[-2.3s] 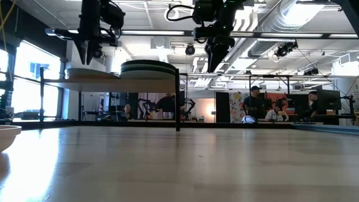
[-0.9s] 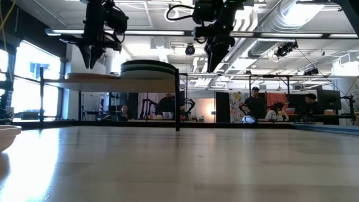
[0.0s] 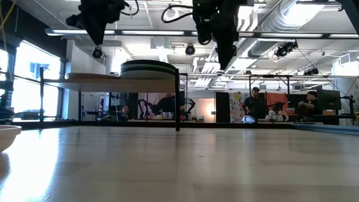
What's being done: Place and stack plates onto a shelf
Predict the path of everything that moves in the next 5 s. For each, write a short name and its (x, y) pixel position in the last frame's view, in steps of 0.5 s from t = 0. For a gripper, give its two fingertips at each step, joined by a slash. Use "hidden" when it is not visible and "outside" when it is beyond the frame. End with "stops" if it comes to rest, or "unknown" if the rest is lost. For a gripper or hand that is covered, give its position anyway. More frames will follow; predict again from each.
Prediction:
robot's left gripper: (98, 45)/(100, 45) (89, 31)/(90, 29) (84, 19)/(85, 17) (93, 12)/(93, 9) (95, 11)/(95, 8) (98, 10)/(98, 7) (98, 10)/(98, 7) (98, 10)/(98, 7) (98, 10)/(98, 7) (100, 12)/(100, 10) (100, 13)/(100, 10)
robot's right gripper: (220, 64)/(222, 69) (226, 48)/(228, 55) (252, 21)/(258, 31) outside/(311, 9) outside outside outside outside outside outside outside

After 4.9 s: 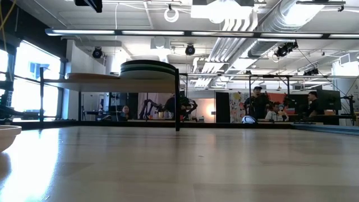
beige plate: hidden hidden hidden hidden hidden hidden (353, 72) (288, 48) (243, 48) (196, 41) (190, 38)
robot's left gripper: (100, 13)/(100, 10) (100, 13)/(100, 10) (100, 13)/(100, 10) (100, 13)/(100, 10) (100, 12)/(100, 10) (100, 13)/(100, 10) (104, 17)/(104, 15) (109, 25)/(110, 23) (112, 32)/(114, 31) (106, 45)/(111, 44) (125, 53)/(131, 50)
robot's right gripper: outside outside outside outside outside outside outside (296, 37)/(296, 37) (253, 39)/(253, 39) (224, 38)/(224, 38) (220, 31)/(220, 31)

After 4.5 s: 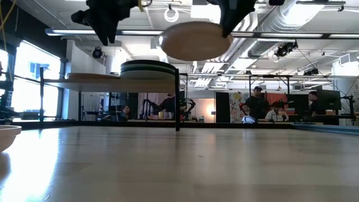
beige plate: (196, 41) (190, 38) (185, 35) (179, 31) (178, 32) (177, 33) (176, 31) (164, 38) (139, 44) (115, 49) (107, 57)
robot's left gripper: (106, 45)/(111, 44) (125, 53)/(131, 50) (143, 48)/(149, 44) (143, 47)/(149, 44) (145, 46)/(147, 45) (145, 46)/(145, 46) (143, 47)/(143, 47) (138, 51)/(138, 51) (117, 47)/(117, 47) (87, 46)/(87, 46) (69, 48)/(69, 48)
robot's right gripper: (224, 38)/(224, 38) (220, 31)/(220, 31) (221, 31)/(221, 31) (213, 30)/(213, 30) (216, 31)/(216, 31) (211, 29)/(211, 29) (211, 30)/(207, 29) (218, 25)/(211, 24) (231, 18)/(225, 18) (232, 19)/(226, 19) (234, 20)/(228, 20)

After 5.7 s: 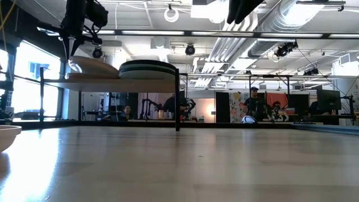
robot's left gripper: (69, 59)/(69, 59) (68, 60)/(68, 60) (69, 61)/(73, 61) (71, 61)/(77, 62) (81, 57)/(86, 57) (91, 44)/(94, 41) (77, 27)/(76, 22) (55, 4)/outside (3, 8)/outside outside outside
robot's right gripper: (235, 24)/(229, 24) (234, 27)/(229, 27) (234, 29)/(229, 28) (235, 28)/(229, 28) (234, 27)/(230, 28) (235, 24)/(233, 28) (245, 12)/(245, 19) outside/(250, 5) outside outside outside

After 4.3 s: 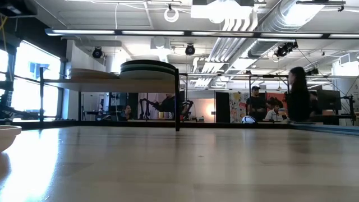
peach plate: (2, 137) (2, 137) (2, 137) (2, 137) hidden hidden hidden (97, 19) (128, 21) (137, 15) (125, 18)
robot's left gripper: outside outside outside outside outside outside outside (67, 52)/(67, 52) (104, 46)/(104, 46) (114, 30)/(114, 30) (103, 22)/(103, 22)
robot's right gripper: outside outside outside outside outside outside outside outside/(234, 4) (222, 24)/(225, 25) (225, 40)/(226, 40) (224, 45)/(224, 46)

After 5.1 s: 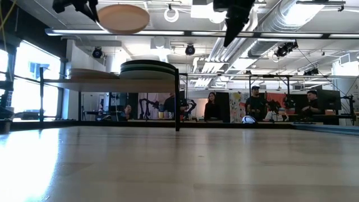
peach plate: (122, 19) (98, 42) (96, 51) (97, 59) (98, 67) (97, 68) (98, 69) (98, 71) stops
robot's left gripper: (99, 22)/(99, 22) (71, 36)/(71, 36) (74, 51)/(74, 51) (72, 59)/(72, 59) (73, 60)/(73, 60) (72, 61)/(76, 62) (76, 63)/(80, 63) (75, 66)/(80, 67) (75, 65)/(83, 66) (84, 53)/(92, 53) (95, 34)/(101, 33)

